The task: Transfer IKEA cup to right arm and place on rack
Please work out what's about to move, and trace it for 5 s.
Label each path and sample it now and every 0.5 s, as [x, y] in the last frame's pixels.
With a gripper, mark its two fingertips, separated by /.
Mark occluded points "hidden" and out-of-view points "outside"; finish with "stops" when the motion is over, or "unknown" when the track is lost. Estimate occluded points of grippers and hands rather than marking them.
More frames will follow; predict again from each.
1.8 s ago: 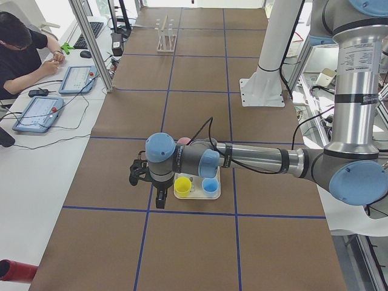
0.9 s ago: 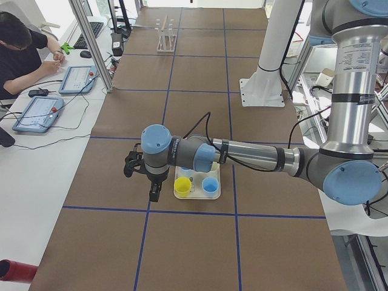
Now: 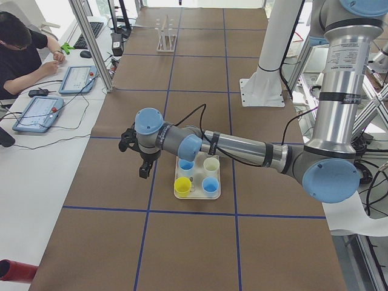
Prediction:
yellow cup: [182, 187] [182, 187] [182, 187] [182, 187] [182, 187] [182, 187] [182, 183] [166, 174] [141, 161] [142, 133] [142, 104]
robot's left gripper: [148, 176]/[156, 157] [158, 186]/[166, 168] [169, 198]/[175, 180] [173, 199]/[179, 181] [179, 200]/[183, 188] [184, 197]/[186, 190] [186, 187]/[186, 187] [166, 186]/[166, 186] [145, 166]/[145, 165] [141, 140]/[141, 140] [148, 110]/[148, 109]
robot's right gripper: [180, 6]/[180, 1] [175, 9]/[174, 5] [173, 10]/[172, 6] [171, 9]/[171, 5] [170, 9]/[170, 5] [170, 8]/[169, 5] [170, 8]/[169, 5] [169, 8]/[169, 4] [163, 6]/[162, 2] [154, 10]/[155, 6] [151, 19]/[154, 19]

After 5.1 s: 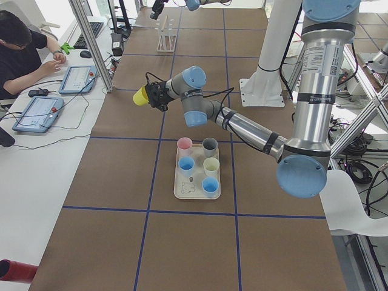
yellow cup: [142, 96] [155, 61] [158, 49] [159, 42] [163, 36] [167, 32] [168, 32] [170, 31] stops
robot's left gripper: [150, 101]/[150, 101] [163, 65]/[163, 64] [165, 54]/[165, 54] [164, 47]/[164, 47] [171, 39]/[171, 39] [173, 37]/[173, 37] [174, 37]/[174, 37] [176, 34]/[176, 34] [177, 34]/[177, 34] stops
robot's right gripper: [151, 19]/[154, 20] [152, 19]/[157, 26] [158, 20]/[161, 31] [161, 19]/[164, 32] [163, 21]/[166, 36] [166, 24]/[169, 38] stops

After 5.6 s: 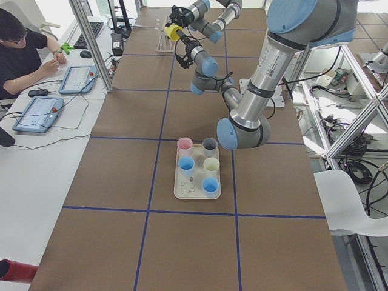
yellow cup: [173, 32] [164, 23] [160, 16] [159, 10] [159, 6] [163, 8] [168, 9] [171, 10] [170, 8] [171, 11] [171, 12]
robot's left gripper: [184, 39]/[178, 31] [186, 44]/[178, 32] [190, 54]/[183, 42] [194, 69]/[188, 52] [193, 77]/[188, 59] [194, 88]/[191, 69] [193, 90]/[190, 71] stops
robot's right gripper: [165, 28]/[168, 38] [157, 18]/[159, 29] [145, 11]/[147, 19] [145, 10]/[147, 13] [154, 4]/[155, 3] [162, 2]/outside [165, 10]/[165, 5] [166, 12]/[166, 7] [165, 9]/[165, 4] [166, 12]/[166, 7] [167, 14]/[167, 8]

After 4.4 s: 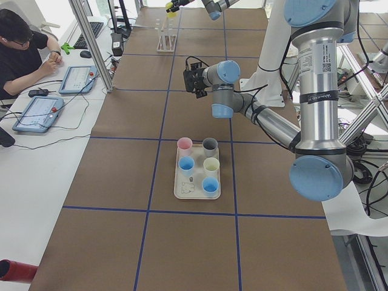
yellow cup: [171, 10] [171, 11] [172, 12] [172, 13] [172, 14] [173, 15] [172, 20] [172, 25] stops
robot's left gripper: [193, 92]/[190, 73] [193, 92]/[190, 73] [193, 93]/[189, 74] [193, 93]/[189, 74] [193, 93]/[190, 74] [193, 93]/[190, 74] [193, 92]/[190, 74] [193, 92]/[189, 74] [193, 96]/[191, 77] [189, 116]/[191, 98] [187, 136]/[192, 122]
robot's right gripper: [166, 11]/[166, 6] [167, 13]/[167, 8] [167, 14]/[167, 9] [167, 15]/[167, 10] [168, 16]/[168, 11] [168, 17]/[168, 11] [168, 17]/[168, 12] [169, 18]/[169, 11] [169, 17]/[168, 10] [171, 11]/[170, 5] [171, 2]/outside

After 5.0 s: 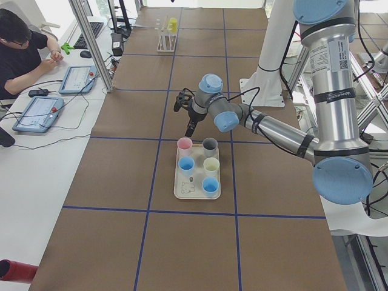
light blue cup: [186, 166] [186, 166] [186, 166] [186, 166] [186, 166] [186, 166] [186, 166] [182, 166] [169, 162] [144, 134] [145, 106]
robot's left gripper: [187, 136]/[192, 121] [179, 158]/[188, 144] [175, 171]/[185, 158] [173, 176]/[183, 162] [174, 177]/[183, 163] [178, 177]/[187, 163] [182, 174]/[186, 168] [183, 170]/[183, 170] [167, 168]/[167, 167] [145, 140]/[145, 140] [146, 109]/[146, 109]
robot's right gripper: [171, 2]/outside outside/[169, 2] [169, 5]/[171, 8] [169, 6]/[171, 9] [169, 6]/[171, 10] [169, 7]/[171, 10] [169, 7]/[171, 10] [169, 6]/[171, 10] [169, 6]/[171, 10] [169, 8]/[170, 11] [164, 6]/[166, 11]

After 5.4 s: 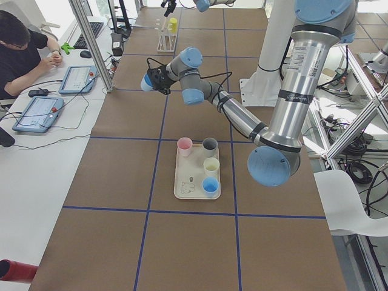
light blue cup: [149, 82] [152, 66] [155, 51] [159, 36] [166, 33] [170, 31] [172, 30] [174, 29] stops
robot's left gripper: [154, 88]/[154, 88] [158, 72]/[158, 71] [163, 52]/[163, 52] [166, 40]/[166, 40] [172, 36]/[172, 36] [177, 34]/[177, 34] [180, 34]/[180, 34] [182, 32]/[181, 32] [182, 33]/[182, 32] [184, 33]/[184, 33] [189, 34]/[181, 29]
robot's right gripper: [161, 8]/[165, 17] [163, 9]/[167, 21] [167, 10]/[171, 25] [170, 14]/[173, 30] [168, 17]/[172, 32] [168, 19]/[171, 34] [168, 22]/[171, 36] [169, 24]/[172, 38] stops

